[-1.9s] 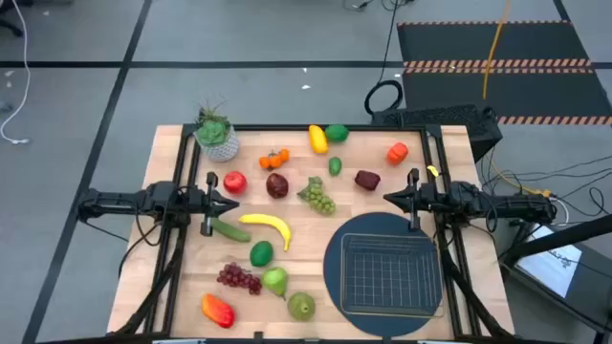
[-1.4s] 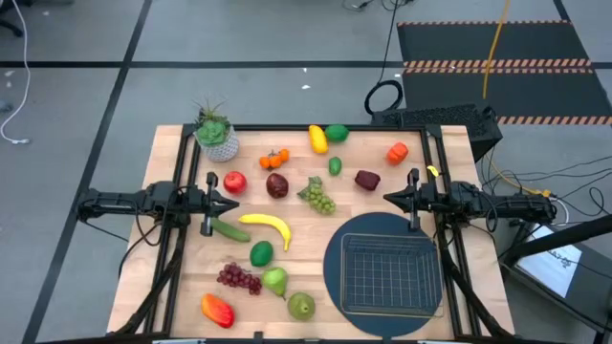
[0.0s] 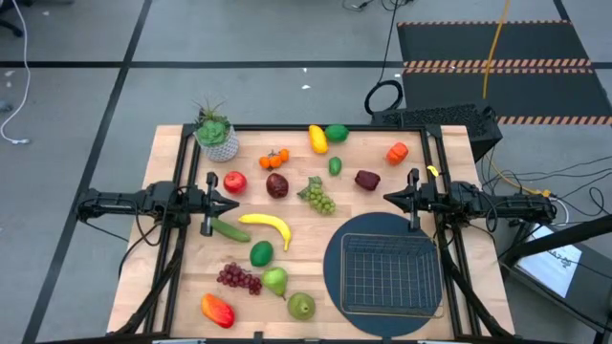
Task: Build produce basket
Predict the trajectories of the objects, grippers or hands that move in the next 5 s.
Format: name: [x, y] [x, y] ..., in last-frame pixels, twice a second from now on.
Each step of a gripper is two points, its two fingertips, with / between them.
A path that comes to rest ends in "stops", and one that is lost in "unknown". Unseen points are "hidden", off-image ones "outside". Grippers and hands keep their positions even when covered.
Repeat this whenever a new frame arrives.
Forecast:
robot's left gripper: [240, 205]/[239, 207] [240, 205]/[239, 207] [240, 205]/[239, 207] [240, 205]/[239, 207] [240, 205]/[239, 207] [240, 205]/[239, 207] [238, 198]/[238, 200] [226, 175]/[226, 176] [230, 158]/[230, 160] [254, 159]/[254, 161] [274, 179]/[275, 180]
robot's right gripper: [382, 199]/[382, 199] [382, 199]/[382, 199] [382, 199]/[382, 199] [382, 193]/[382, 193] [369, 186]/[369, 186] [345, 185]/[345, 185] [341, 186]/[341, 186] [342, 185]/[342, 185] [355, 181]/[355, 181] [363, 182]/[363, 182] [370, 180]/[370, 180]

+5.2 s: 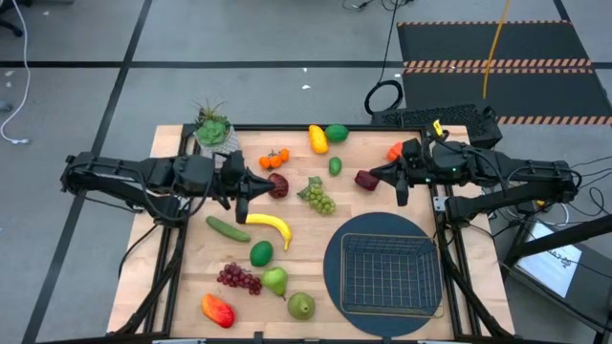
dark purple pepper: [367, 180] [367, 180] [367, 180] [367, 180] [367, 180] [367, 180] [367, 180] [367, 180] [368, 177] [364, 172] [356, 165]
robot's right gripper: [370, 172]/[371, 172] [374, 169]/[375, 169] [367, 159]/[371, 156] [353, 164]/[363, 154] [351, 177]/[357, 160] [358, 182]/[363, 165] [360, 183]/[366, 165] [360, 186]/[366, 169] [361, 184]/[367, 171] [353, 177]/[363, 171] [342, 165]/[347, 163]

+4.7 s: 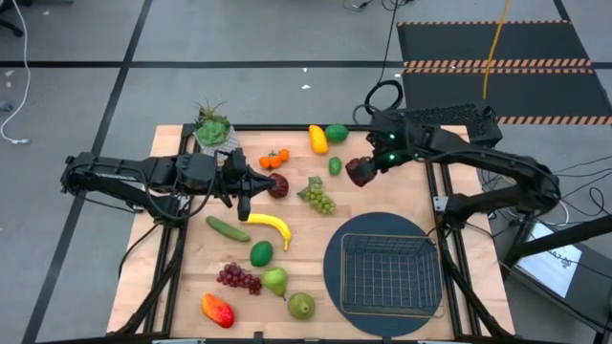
dark purple pepper: [361, 170] [353, 161] [345, 153] [342, 147] [342, 144] [342, 143] [342, 143] [342, 153] [342, 164] [365, 208] [392, 237]
robot's right gripper: [349, 172]/[358, 168] [339, 163]/[340, 160] [340, 150]/[338, 143] [338, 149]/[340, 131] [338, 148]/[340, 131] [340, 138]/[338, 140] [340, 138]/[338, 140] [338, 148]/[338, 137] [338, 164]/[336, 150] [361, 215]/[360, 204] [384, 240]/[393, 235]

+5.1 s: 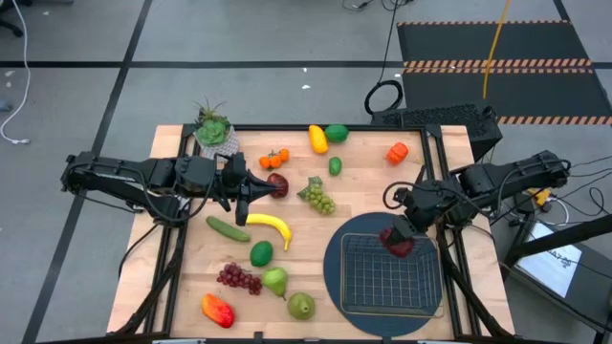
dark purple pepper: [397, 242] [408, 253] [419, 264] [416, 269] [391, 265] [366, 261] [361, 260] stops
robot's left gripper: [277, 188]/[277, 189] [277, 188]/[277, 189] [277, 188]/[277, 189] [277, 188]/[277, 189] [277, 185]/[277, 186] [275, 188]/[275, 189] [287, 199]/[287, 200] [280, 211]/[281, 213] [264, 191]/[271, 204] [260, 169]/[273, 180] [266, 179]/[285, 186]
robot's right gripper: [387, 245]/[397, 241] [406, 269]/[422, 267] [413, 273]/[430, 270] [411, 273]/[430, 269] [410, 273]/[425, 265] [402, 261]/[406, 255] [400, 254]/[399, 246] [390, 239]/[389, 231] [371, 210]/[376, 213] [353, 189]/[358, 197] [354, 183]/[358, 188]

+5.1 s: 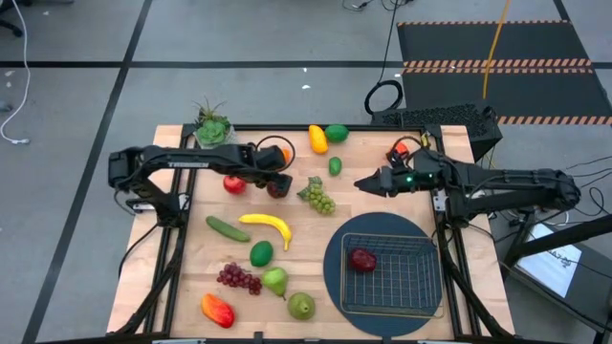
dark red apple: [277, 185] [280, 185] [278, 176] [282, 174] [283, 174] [285, 173] [287, 173] [292, 173] [289, 170] [285, 181] [291, 181]
robot's left gripper: [265, 181]/[285, 187] [268, 186]/[289, 189] [270, 185]/[290, 189] [264, 187]/[286, 190] [270, 175]/[291, 178] [273, 172]/[293, 178] [277, 174]/[293, 180] [283, 177]/[299, 180] [280, 178]/[292, 169] [278, 193]/[290, 178] [284, 190]/[292, 182]
robot's right gripper: [355, 183]/[359, 188] [361, 189]/[362, 190] [366, 198]/[365, 197] [369, 201]/[366, 200] [364, 192]/[364, 193] [361, 186]/[362, 189] [361, 186]/[362, 188] [363, 191]/[363, 191] [363, 191]/[361, 185] [362, 191]/[360, 181] [365, 195]/[362, 187]

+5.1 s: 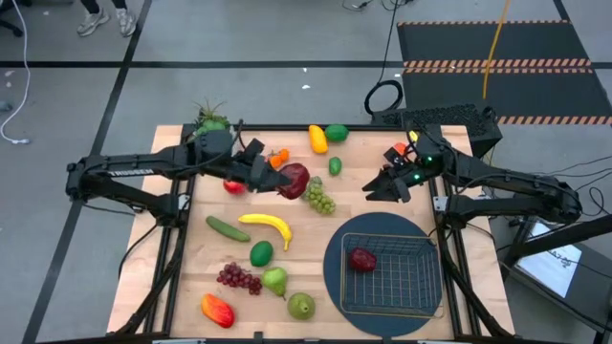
dark red apple: [293, 181] [293, 190] [291, 199] [290, 209] [289, 218] [318, 241] [363, 258] [371, 270] [372, 282] [382, 290] [403, 287]
robot's left gripper: [288, 187]/[293, 183] [294, 188]/[289, 204] [296, 190]/[286, 220] [295, 195]/[285, 225] [292, 207]/[284, 235] [320, 231]/[314, 260] [361, 248]/[359, 277] [366, 262]/[366, 289] [360, 268]/[360, 296] [359, 266]/[359, 293] [320, 220]/[327, 240]
robot's right gripper: [366, 197]/[363, 190] [367, 198]/[363, 196] [365, 209]/[363, 207] [356, 217]/[355, 216] [355, 219]/[355, 215] [371, 209]/[370, 202] [389, 202]/[387, 191] [396, 202]/[392, 185] [397, 207]/[392, 189] [397, 206]/[392, 189] [389, 192]/[390, 177]

